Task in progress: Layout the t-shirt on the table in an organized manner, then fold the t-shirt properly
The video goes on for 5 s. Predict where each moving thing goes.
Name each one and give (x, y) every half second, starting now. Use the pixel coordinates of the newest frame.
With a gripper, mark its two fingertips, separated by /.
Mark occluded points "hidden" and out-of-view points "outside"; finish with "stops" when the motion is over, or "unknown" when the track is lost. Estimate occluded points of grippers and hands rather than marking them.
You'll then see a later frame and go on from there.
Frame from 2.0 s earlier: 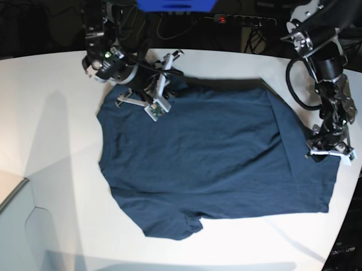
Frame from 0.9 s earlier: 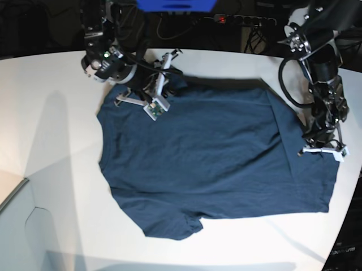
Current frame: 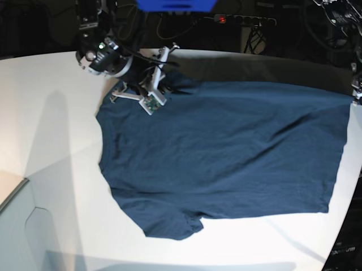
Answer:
dark blue t-shirt: (218, 152) (215, 142) (215, 139) (214, 139) (214, 139) (215, 139) (214, 138) (206, 134) (206, 134) (206, 134) (203, 139)
robot's left gripper: outside (357, 95)/(357, 95) (356, 96)/(356, 97) (356, 96)/(356, 97) (355, 96)/(355, 96) (360, 86)/(354, 98) outside (361, 100)/(356, 112) (346, 75)/(341, 86) (341, 76)/(340, 77) (353, 101)/(353, 102)
robot's right gripper: (170, 87)/(169, 88) (169, 60)/(168, 61) (162, 49)/(161, 50) (153, 46)/(144, 53) (138, 59)/(125, 65) (145, 64)/(131, 70) (137, 74)/(124, 78) (120, 79)/(108, 82) stops

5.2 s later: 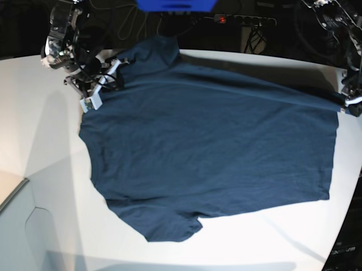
dark blue t-shirt: (202, 142) (201, 142) (201, 142) (201, 142) (201, 142) (201, 146) (204, 152) (210, 156) (214, 158) (217, 160) (219, 161)
robot's left gripper: (357, 111)/(357, 112) (357, 111)/(357, 112) (357, 112)/(357, 112) (357, 111)/(357, 112) (357, 111)/(357, 112) (356, 111)/(356, 111) (354, 108)/(354, 109) (351, 109)/(350, 110) (353, 120)/(353, 121) (349, 118)/(349, 119) (350, 116)/(348, 120)
robot's right gripper: (120, 83)/(108, 86) (111, 88)/(110, 89) (101, 108)/(100, 109) (120, 75)/(100, 81) (125, 76)/(113, 80) (107, 95)/(105, 96) (119, 119)/(117, 120) (126, 146)/(124, 146) (137, 163)/(135, 164) (136, 167)/(134, 168) (135, 179)/(133, 180)

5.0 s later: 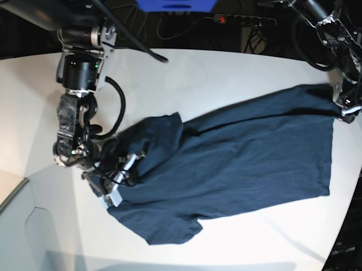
dark blue t-shirt: (219, 161) (217, 161) (217, 161) (217, 161) (217, 161) (217, 161) (217, 161) (215, 161) (210, 154) (202, 137) (201, 132)
robot's left gripper: (350, 116)/(348, 120) (349, 103)/(344, 113) (335, 90)/(330, 100) (333, 96)/(329, 106) (334, 102)/(330, 113) (335, 101)/(330, 111) (328, 101)/(327, 102) (333, 107)/(333, 108) (339, 117)/(338, 118) (343, 119)/(343, 119) (344, 113)/(342, 117)
robot's right gripper: (135, 179)/(133, 180) (111, 182)/(96, 185) (101, 175)/(88, 177) (94, 164)/(87, 166) (77, 138)/(76, 138) (71, 147)/(70, 147) (94, 163)/(84, 166) (101, 158)/(88, 160) (87, 140)/(86, 140) (93, 95)/(92, 96) (91, 91)/(76, 96)

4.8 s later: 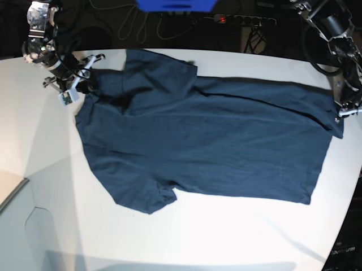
dark blue t-shirt: (201, 132) (201, 132) (201, 132) (201, 132) (201, 132) (201, 132) (201, 132) (201, 132) (201, 132) (195, 131) (185, 129)
robot's left gripper: (343, 114)/(343, 115) (359, 119)/(353, 129) (353, 149)/(345, 160) (327, 176)/(317, 184) (324, 177)/(314, 185) (330, 168)/(320, 176) (330, 165)/(320, 174) (332, 168)/(322, 175) (332, 147)/(332, 147) (316, 111)/(316, 111) (304, 94)/(304, 94)
robot's right gripper: (95, 87)/(89, 89) (88, 102)/(72, 107) (90, 150)/(73, 153) (88, 177)/(74, 176) (94, 171)/(80, 169) (79, 162)/(65, 161) (90, 161)/(76, 160) (87, 170)/(72, 170) (116, 132)/(115, 132) (105, 107)/(104, 107) (86, 114)/(86, 114)

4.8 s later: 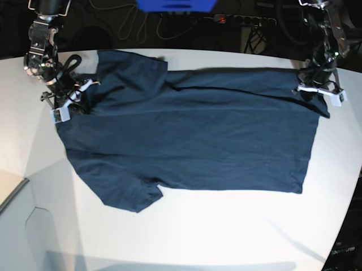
robot's left gripper: (305, 96)/(305, 96) (304, 92)/(304, 92) (319, 100)/(309, 106) (324, 96)/(315, 102) (324, 96)/(315, 102) (324, 96)/(315, 103) (333, 94)/(324, 101) (334, 92)/(325, 99) (338, 89)/(320, 102) (338, 92)/(320, 106) (339, 91)/(321, 105)
robot's right gripper: (87, 112)/(87, 112) (67, 126)/(67, 126) (102, 80)/(86, 82) (103, 65)/(87, 65) (108, 59)/(105, 60) (93, 95)/(92, 95) (97, 162)/(96, 162) (101, 165)/(96, 165) (84, 128)/(68, 132) (92, 106)/(77, 111) (96, 111)/(81, 116)

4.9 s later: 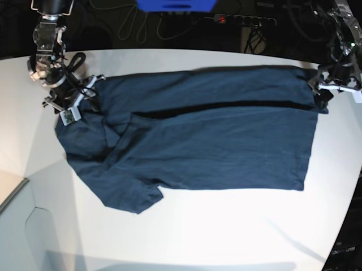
robot's left gripper: (339, 91)/(321, 105) (339, 91)/(321, 105) (339, 91)/(321, 105) (338, 87)/(321, 101) (336, 103)/(320, 118) (330, 110)/(321, 120) (322, 112)/(322, 113) (331, 121)/(330, 122) (329, 116)/(329, 116) (330, 120)/(329, 120) (331, 120)/(330, 120)
robot's right gripper: (98, 107)/(83, 114) (95, 111)/(80, 117) (92, 122)/(79, 126) (87, 124)/(86, 124) (79, 129)/(78, 129) (79, 129)/(78, 129) (79, 130)/(78, 130) (66, 135)/(65, 135) (61, 114)/(60, 114) (61, 103)/(60, 104) (58, 114)/(57, 114)

